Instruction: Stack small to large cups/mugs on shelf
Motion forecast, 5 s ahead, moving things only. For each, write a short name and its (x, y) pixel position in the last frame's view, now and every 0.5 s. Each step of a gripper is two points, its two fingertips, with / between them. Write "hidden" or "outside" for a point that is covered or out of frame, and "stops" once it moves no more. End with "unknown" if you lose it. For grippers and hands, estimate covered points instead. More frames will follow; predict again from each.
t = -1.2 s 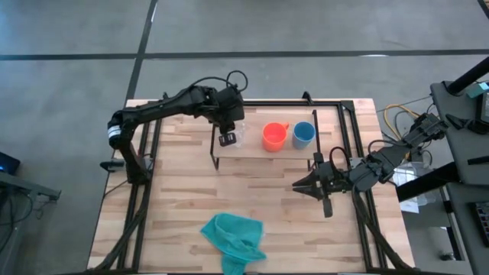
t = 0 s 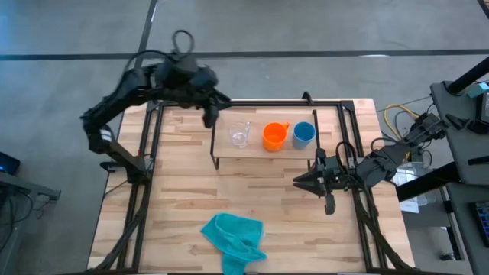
robot's left gripper: (231, 100)/(232, 103) (193, 92)/(194, 95) (164, 100)/(164, 103) (152, 108)/(151, 111) (171, 132)/(170, 136) (177, 146)/(175, 149) (182, 152)/(180, 155) (187, 155)/(185, 158) (188, 156)/(186, 158) stops
robot's right gripper: (293, 184)/(293, 181) (302, 176)/(301, 172) (325, 171)/(323, 167) (336, 174)/(334, 170) (331, 185)/(329, 181) (333, 193)/(331, 190) (330, 194)/(328, 191) (324, 192)/(322, 189) (321, 191)/(320, 188) (317, 188)/(316, 185) (314, 185)/(314, 182)

